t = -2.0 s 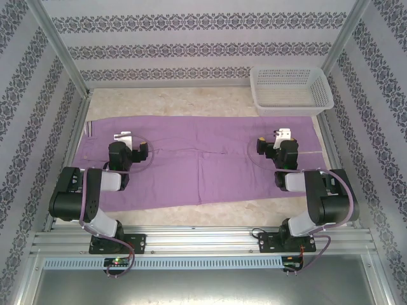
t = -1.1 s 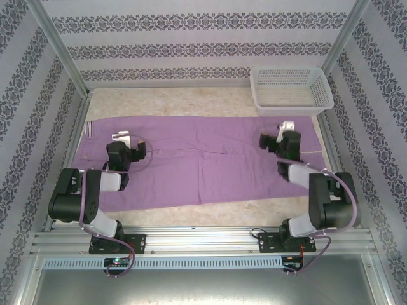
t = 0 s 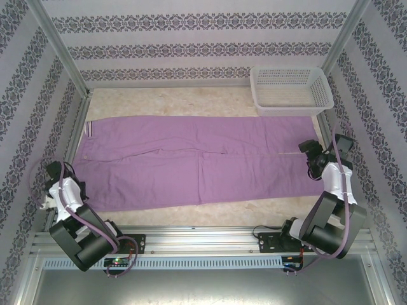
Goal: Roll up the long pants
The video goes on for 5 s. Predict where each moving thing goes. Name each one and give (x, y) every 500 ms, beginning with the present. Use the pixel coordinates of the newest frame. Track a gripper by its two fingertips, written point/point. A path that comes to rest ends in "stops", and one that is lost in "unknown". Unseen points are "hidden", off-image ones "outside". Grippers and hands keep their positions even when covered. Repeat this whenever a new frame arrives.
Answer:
purple long pants: (198, 161) (198, 161) (193, 165) (193, 166) (193, 166) (198, 151) (202, 137) (205, 134) (198, 133) stops
robot's left gripper: (78, 219)/(78, 196) (77, 217)/(77, 195) (74, 203)/(74, 203) (74, 202)/(74, 202) (73, 201)/(73, 201) (77, 189)/(77, 188) (69, 162)/(69, 162) (78, 131)/(78, 131) (81, 119)/(83, 109) (80, 116)/(80, 114) (109, 138)/(109, 137)
robot's right gripper: (303, 148)/(310, 165) (306, 156)/(311, 173) (305, 184)/(308, 202) (304, 191)/(306, 206) (307, 202)/(307, 203) (319, 181)/(319, 181) (324, 145)/(325, 145) (322, 120)/(323, 121) (320, 112)/(327, 118) (321, 108)/(321, 108) (294, 131)/(295, 132)

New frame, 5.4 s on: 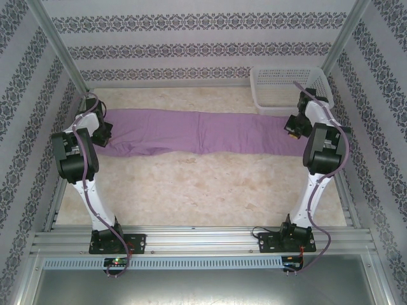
purple long pants: (197, 133) (197, 138) (197, 143) (197, 147) (198, 147) (201, 147) (207, 145) (202, 144) (179, 144) (170, 142) (171, 144)
robot's left gripper: (105, 141)/(105, 141) (99, 151)/(99, 151) (80, 163)/(88, 149) (81, 159)/(91, 140) (80, 156)/(90, 136) (80, 158)/(90, 138) (81, 157)/(91, 137) (82, 154)/(91, 134) (84, 151)/(93, 129) (85, 149)/(94, 128) (92, 137)/(95, 131)
robot's right gripper: (293, 136)/(294, 136) (296, 156)/(296, 156) (294, 161)/(310, 169) (309, 142)/(327, 152) (310, 148)/(325, 156) (316, 153)/(317, 154) (346, 118)/(347, 118) (278, 90)/(279, 90) (171, 100)/(172, 101) (143, 96)/(143, 96) (142, 111)/(155, 122)

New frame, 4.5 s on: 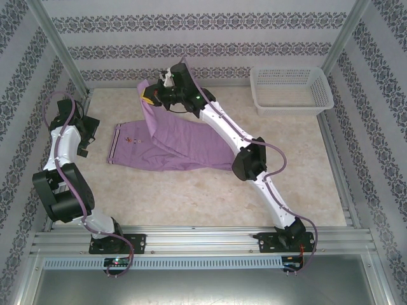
purple long pants: (170, 142) (171, 144) (173, 145) (173, 146) (173, 146) (175, 146) (175, 145) (177, 141) (178, 139) (177, 139) (175, 138)
robot's left gripper: (85, 149)/(94, 128) (93, 136)/(95, 131) (164, 119)/(164, 119) (167, 132)/(167, 132) (123, 149)/(123, 149) (124, 144)/(124, 144) (153, 124)/(153, 124) (173, 110)/(173, 110) (161, 98)/(167, 94) (165, 128)/(165, 127) (177, 116)/(177, 116)
robot's right gripper: (143, 96)/(143, 96) (143, 111)/(156, 122) (192, 120)/(192, 120) (207, 143)/(208, 143) (213, 143)/(213, 143) (218, 141)/(219, 141) (218, 153)/(218, 153) (182, 176)/(182, 176) (190, 144)/(199, 141) (202, 159)/(203, 159) (190, 171)/(191, 171)

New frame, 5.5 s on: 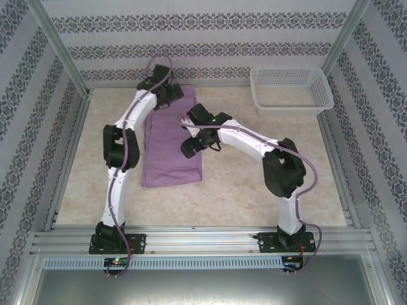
purple long pants: (172, 137) (172, 137) (172, 137) (172, 137) (173, 136) (171, 128) stops
robot's left gripper: (161, 104)/(177, 95) (135, 126)/(155, 115) (124, 144)/(144, 132) (116, 148)/(134, 132) (118, 147)/(136, 132) (117, 147)/(135, 131) (127, 146)/(127, 146) (143, 151)/(143, 151) (159, 148)/(159, 148) (162, 155)/(162, 155) (152, 152)/(152, 152)
robot's right gripper: (187, 153)/(202, 143) (180, 145)/(194, 132) (170, 178)/(176, 159) (172, 187)/(173, 168) (175, 176)/(175, 175) (168, 163)/(169, 163) (170, 159)/(170, 159) (170, 156)/(170, 156) (173, 153)/(174, 153) (174, 155)/(174, 155) (173, 158)/(181, 149)

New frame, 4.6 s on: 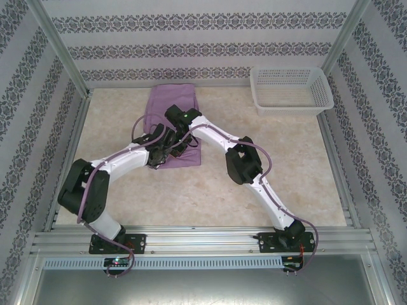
robot's left gripper: (160, 155)/(160, 155) (149, 151)/(149, 151) (150, 142)/(150, 142) (136, 142)/(136, 142) (163, 138)/(164, 138) (161, 158)/(161, 158) (157, 149)/(157, 149) (136, 142)/(145, 132) (121, 138)/(134, 121) stops
robot's right gripper: (174, 155)/(174, 155) (175, 157)/(183, 148) (186, 147)/(187, 146) (182, 153)/(182, 153) (187, 145)/(187, 145) (192, 149)/(192, 149) (193, 155)/(197, 152) (170, 169)/(175, 156) (171, 171)/(174, 155) (167, 161)/(168, 151) (168, 150)/(168, 150)

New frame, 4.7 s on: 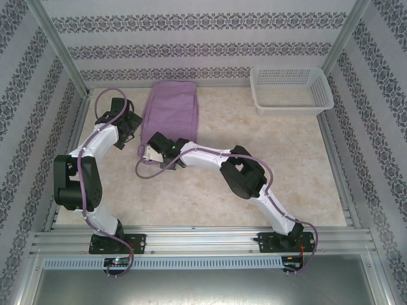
purple long pants: (170, 124) (170, 127) (170, 130) (170, 133) (170, 133) (171, 133) (172, 133) (172, 133) (172, 132) (172, 129) (172, 127)
robot's left gripper: (122, 140)/(135, 123) (121, 139)/(133, 121) (120, 139)/(132, 119) (120, 139)/(132, 119) (126, 135)/(133, 123) (157, 136)/(157, 136) (161, 146)/(161, 146) (146, 142)/(146, 142) (146, 147)/(146, 147) (146, 146)/(146, 146) (132, 149)/(143, 136)
robot's right gripper: (168, 157)/(168, 157) (166, 142)/(166, 141) (167, 159)/(167, 159) (166, 156)/(166, 156) (171, 152)/(172, 152) (171, 152)/(171, 152) (172, 154)/(172, 154) (178, 152)/(186, 147) (165, 171)/(171, 159) (172, 164)/(175, 148) (174, 154)/(174, 153)

